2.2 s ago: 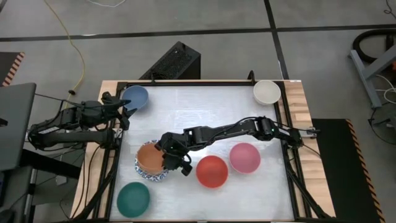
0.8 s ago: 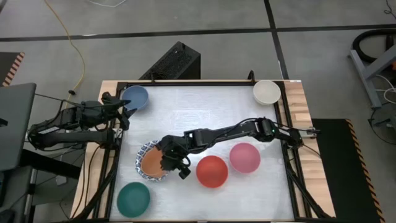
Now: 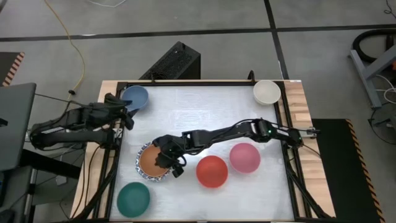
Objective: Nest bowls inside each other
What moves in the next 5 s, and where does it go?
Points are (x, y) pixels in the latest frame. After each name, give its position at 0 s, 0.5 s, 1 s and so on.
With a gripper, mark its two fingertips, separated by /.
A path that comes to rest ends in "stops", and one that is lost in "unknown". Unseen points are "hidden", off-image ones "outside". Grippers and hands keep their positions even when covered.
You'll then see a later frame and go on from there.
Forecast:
blue bowl: (135, 98) (135, 98) (135, 98) (135, 98) (135, 100) (134, 101) (138, 104) (148, 116) (156, 143) (155, 154) (155, 161)
robot's left gripper: (133, 101)/(139, 108) (145, 100)/(150, 107) (143, 98)/(148, 105) (144, 99)/(149, 106) (141, 100)/(146, 107) (139, 110)/(140, 111) (143, 113)/(143, 113) (146, 129)/(146, 129) (145, 156)/(145, 156) (142, 157)/(142, 157) (143, 163)/(143, 163)
robot's right gripper: (156, 166)/(155, 165) (167, 170)/(166, 169) (180, 172)/(180, 171) (183, 172)/(183, 171) (185, 175)/(184, 174) (184, 175)/(184, 174) (189, 171)/(189, 170) (201, 162)/(200, 161) (188, 167)/(186, 164) (178, 172)/(169, 164) (173, 177)/(165, 171)

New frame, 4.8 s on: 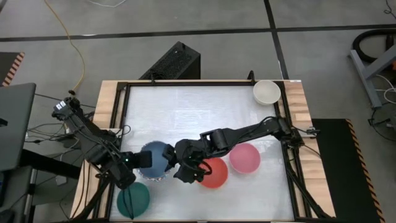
blue bowl: (155, 159) (155, 162) (155, 163) (155, 164) (155, 164) (154, 159) (151, 154) (148, 153) (148, 152) (148, 153) (148, 155)
robot's left gripper: (143, 162)/(143, 162) (143, 164)/(143, 164) (144, 163)/(144, 163) (145, 164)/(145, 164) (150, 161)/(147, 162) (149, 156)/(143, 159) (144, 146)/(138, 151) (140, 143)/(134, 147) (140, 142)/(134, 147) (138, 144)/(132, 150) (139, 146)/(131, 153)
robot's right gripper: (174, 177)/(165, 171) (172, 174)/(164, 167) (172, 172)/(168, 169) (171, 171)/(170, 170) (170, 170)/(169, 170) (167, 164)/(167, 164) (163, 162)/(163, 162) stops

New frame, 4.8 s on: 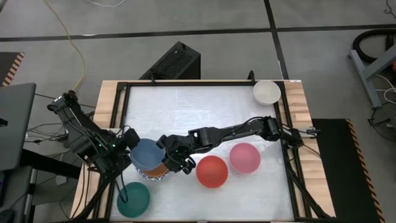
blue bowl: (147, 154) (148, 156) (149, 157) (151, 158) (153, 160) (153, 162) (153, 162) (154, 161) (154, 157) (154, 154) (154, 153)
robot's left gripper: (138, 146)/(131, 152) (140, 147)/(132, 154) (142, 149)/(134, 156) (145, 151)/(136, 158) (146, 151)/(138, 157) (148, 144)/(141, 153) (140, 132)/(139, 145) stops
robot's right gripper: (162, 160)/(162, 160) (165, 157)/(165, 157) (167, 155)/(167, 155) (168, 156)/(168, 155) (171, 159)/(166, 154) (170, 167)/(164, 161) (155, 172)/(151, 165) (152, 175)/(149, 169) (153, 175)/(151, 170) (149, 176)/(146, 170) (150, 171)/(147, 165)

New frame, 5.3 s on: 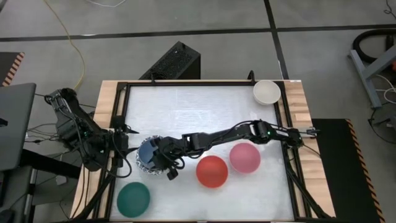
green bowl: (133, 199) (133, 199) (133, 199) (133, 199) (133, 199) (133, 199) (133, 199) (133, 199) (133, 199) (135, 193) (138, 173)
robot's left gripper: (139, 135)/(139, 148) (139, 135)/(139, 148) (139, 135)/(139, 149) (139, 136)/(138, 149) (136, 153)/(133, 167) (132, 170)/(133, 183) (129, 171)/(132, 182) (129, 175)/(132, 184) (129, 178)/(131, 186) (130, 183)/(130, 183) (130, 162)/(130, 162)
robot's right gripper: (151, 169)/(148, 163) (152, 169)/(149, 163) (152, 170)/(149, 165) (151, 191)/(146, 186) (154, 194)/(149, 189) (164, 193)/(160, 188) (169, 196)/(165, 191) (168, 193)/(164, 188) stops

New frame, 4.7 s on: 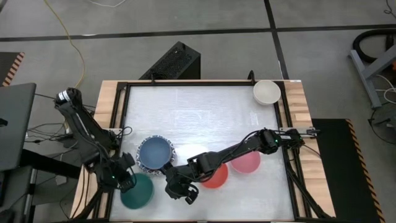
blue bowl: (155, 153) (159, 144) (160, 143) stops
green bowl: (137, 191) (139, 165) (139, 166) (139, 167) (140, 168) (143, 169) (147, 170) (151, 161) (155, 138) (158, 138) (159, 140)
blue and white patterned bowl: (155, 155) (160, 150) (160, 149) stops
robot's left gripper: (132, 180)/(132, 180) (131, 153)/(131, 153) (131, 162)/(131, 162) (135, 149)/(135, 149) (141, 148)/(141, 148) (144, 150)/(144, 150) (148, 154)/(148, 154) (150, 153)/(150, 156) (141, 139)/(141, 148) (140, 134)/(140, 143) (139, 135)/(140, 143)
robot's right gripper: (170, 194)/(166, 189) (169, 190)/(164, 187) (166, 188)/(161, 184) (156, 184)/(152, 181) (158, 182)/(154, 179) (162, 180)/(157, 177) (162, 176)/(158, 174) (162, 174)/(161, 174) (162, 152)/(161, 152) (166, 151)/(166, 151) (167, 153)/(166, 152)

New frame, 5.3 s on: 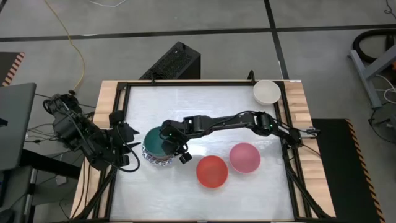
robot's left gripper: (139, 135)/(140, 143) (140, 133)/(141, 142) (137, 133)/(139, 142) (135, 135)/(137, 144) (136, 124)/(138, 133) (138, 120)/(138, 125) (161, 121)/(161, 122) (157, 123)/(157, 123) (153, 118)/(153, 118) (150, 114)/(150, 114) (149, 108)/(149, 108)
robot's right gripper: (167, 156)/(164, 151) (165, 154)/(161, 147) (162, 148)/(162, 147) (165, 147)/(165, 147) (171, 133)/(171, 133) (208, 112)/(208, 111) (219, 121)/(219, 121) (255, 100)/(257, 98) (251, 107)/(257, 102) stops

